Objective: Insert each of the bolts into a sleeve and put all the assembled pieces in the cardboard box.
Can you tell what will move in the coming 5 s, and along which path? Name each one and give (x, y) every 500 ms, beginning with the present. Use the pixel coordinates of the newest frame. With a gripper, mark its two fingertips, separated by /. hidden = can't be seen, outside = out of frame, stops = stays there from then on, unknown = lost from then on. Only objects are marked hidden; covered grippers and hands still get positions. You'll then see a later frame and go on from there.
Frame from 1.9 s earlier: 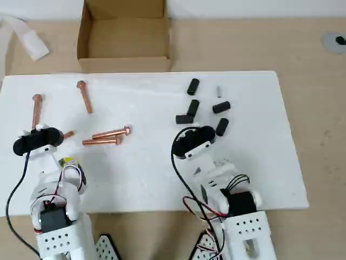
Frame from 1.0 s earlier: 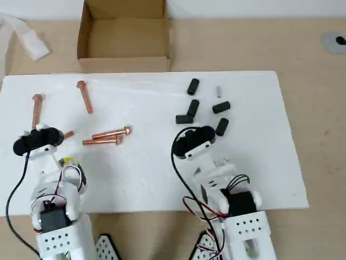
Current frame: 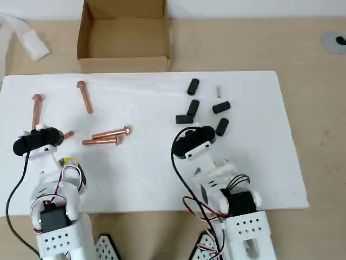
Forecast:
left gripper: (57, 158)/(63, 157) (49, 145)/(58, 143) (41, 131)/(53, 129) (34, 118)/(48, 115) (23, 104)/(38, 99) (28, 108)/(42, 103) (30, 109)/(42, 105) (31, 109)/(43, 106) (33, 109)/(41, 107) stops
right gripper: (187, 149)/(193, 147) (192, 131)/(198, 129) (196, 113)/(203, 111) (201, 95)/(209, 93) (188, 93)/(197, 90) (188, 93)/(197, 90) (187, 94)/(196, 91) (187, 94)/(196, 91) (187, 94)/(196, 91) (187, 94)/(196, 91) (186, 100)/(194, 97)

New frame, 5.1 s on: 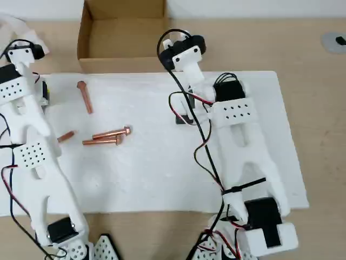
copper bolt: hidden hidden hidden (28, 126) (28, 127) (30, 128) (30, 128) (30, 128) (37, 121) (33, 111) (62, 129)
black sleeve: hidden (193, 108) (193, 108) (193, 108) (193, 108) (193, 109) (192, 110) (191, 110) (187, 99) hidden hidden
black sleeve: (184, 119) (184, 119) (184, 119) (184, 119) (184, 119) (184, 119) (184, 119) (184, 119) (184, 129) (184, 142) (184, 150)
left gripper: (35, 110)/(43, 108) (27, 109)/(34, 107) (24, 110)/(31, 108) (23, 112)/(31, 110) (23, 113)/(31, 111) (24, 115)/(32, 113) (24, 115)/(32, 113) (24, 115)/(32, 113) (31, 109)/(40, 107) (25, 102)/(35, 101) (54, 121)/(63, 120)
right gripper: (185, 101)/(194, 98) (184, 104)/(194, 101) (183, 102)/(197, 101) (183, 98)/(200, 100) (182, 97)/(202, 102) (183, 105)/(201, 109) (183, 107)/(199, 110) (183, 107)/(197, 109) (181, 99)/(192, 98) (184, 49)/(196, 46) (212, 66)/(227, 61)

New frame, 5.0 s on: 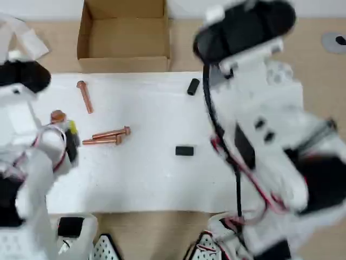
copper bolt: (64, 131) (92, 109) (128, 93) (143, 83) (150, 87) (155, 92) (163, 98) (158, 96) (154, 89) (153, 95) (161, 101)
black sleeve: hidden (230, 143) (214, 114) (178, 115) (168, 119) stops
left gripper: (56, 122)/(65, 121) (81, 100)/(92, 99) (117, 85)/(128, 86) (133, 76)/(145, 77) (139, 80)/(151, 81) (144, 84)/(156, 86) (153, 90)/(164, 92) (148, 86)/(160, 88) (144, 80)/(156, 82) (143, 85)/(156, 87) (151, 90)/(163, 93)
right gripper: (214, 68)/(229, 63) (221, 129)/(236, 124) (206, 114)/(221, 109) (171, 116)/(184, 109) (161, 120)/(174, 112) stops

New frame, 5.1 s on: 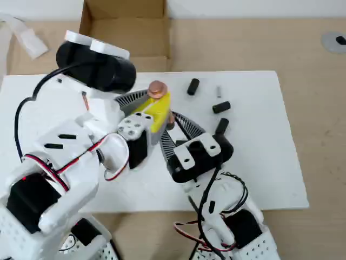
copper bolt: (163, 102) (161, 101) (162, 102) (164, 102) (161, 96) (154, 87) (159, 94) (158, 96) (160, 97) (163, 99) (164, 102)
left gripper: (152, 92)/(165, 94) (150, 90)/(163, 93) (152, 91)/(165, 94) (155, 92)/(167, 95) (152, 86)/(164, 89) (145, 76)/(157, 78) (149, 83)/(162, 86) (148, 85)/(161, 87) (151, 85)/(164, 88) (155, 86)/(167, 89) (155, 90)/(171, 94)

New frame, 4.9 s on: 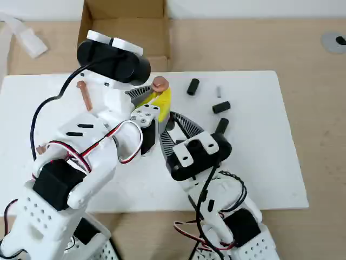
copper bolt: (164, 99) (164, 108) (169, 123) (172, 119) hidden (144, 22) hidden (147, 45) stops
black sleeve: (169, 121) (168, 120) (169, 123) (172, 119) hidden (147, 25) (147, 29) (149, 42) hidden hidden hidden
left gripper: (155, 87)/(168, 90) (155, 99)/(181, 106) (151, 109)/(185, 120) (90, 97)/(100, 97) (55, 98)/(62, 97) (47, 103)/(53, 102) (47, 103)/(54, 101) (48, 105)/(56, 103) (50, 103)/(68, 99) (59, 96)/(73, 94) (67, 96)/(76, 99)
right gripper: (162, 122)/(175, 113) (161, 122)/(174, 113) (162, 121)/(175, 113) (164, 117)/(178, 109) (140, 55)/(152, 50) (141, 27)/(153, 23) (142, 31)/(153, 27) (142, 39)/(156, 34) (146, 43)/(163, 37) (153, 47)/(167, 42) (156, 52)/(171, 48)

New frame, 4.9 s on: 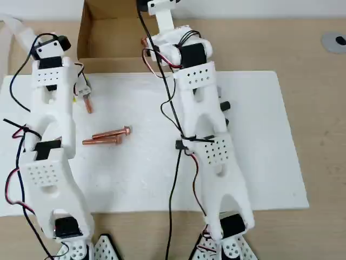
copper bolt: (85, 96) (85, 97) (84, 98) (83, 101) (72, 94) (67, 87) (64, 91) stops
left gripper: (66, 96)/(76, 99) (72, 94)/(77, 98) (78, 91)/(78, 98) (83, 92)/(78, 97) (72, 83)/(67, 86) (68, 75)/(61, 77) (65, 79)/(57, 80) stops
right gripper: (156, 52)/(171, 48) (156, 54)/(171, 50) (156, 57)/(171, 52) (157, 62)/(172, 58) (165, 61)/(180, 59) (178, 74)/(194, 74) (185, 82)/(200, 83) (187, 86)/(202, 89) (186, 87)/(201, 90) stops

